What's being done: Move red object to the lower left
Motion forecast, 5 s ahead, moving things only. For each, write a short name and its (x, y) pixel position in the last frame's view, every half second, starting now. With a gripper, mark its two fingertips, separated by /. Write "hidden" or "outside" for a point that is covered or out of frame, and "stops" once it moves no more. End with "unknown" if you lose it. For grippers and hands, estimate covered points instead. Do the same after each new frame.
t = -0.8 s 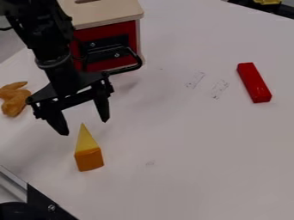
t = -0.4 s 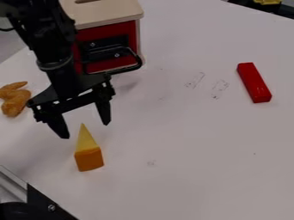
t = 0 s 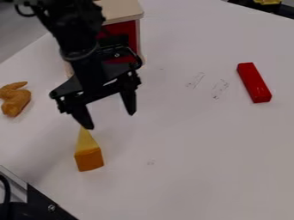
red rectangular block: (254, 82) (254, 82) (254, 82) (254, 82) (255, 82) (259, 83) (257, 81) (251, 63) (196, 56) (121, 77) (84, 97)
black robot gripper: (90, 128)/(132, 114) (141, 100)/(183, 87) (187, 94)/(225, 81) (221, 91)/(255, 80) (243, 90)/(274, 82) (251, 91)/(274, 85) (248, 89)/(270, 84) (239, 71)/(265, 65) (182, 67)/(211, 57) (107, 88)/(135, 77) (71, 108)/(98, 98)

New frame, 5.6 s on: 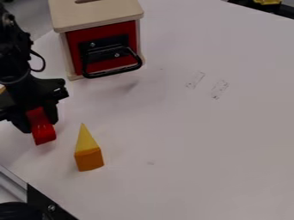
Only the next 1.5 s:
red rectangular block: (39, 122) (45, 130) (47, 130) (49, 130)
black robot gripper: (27, 132)/(53, 123) (32, 139)/(58, 131) (27, 138)/(60, 127) (23, 138)/(62, 124)

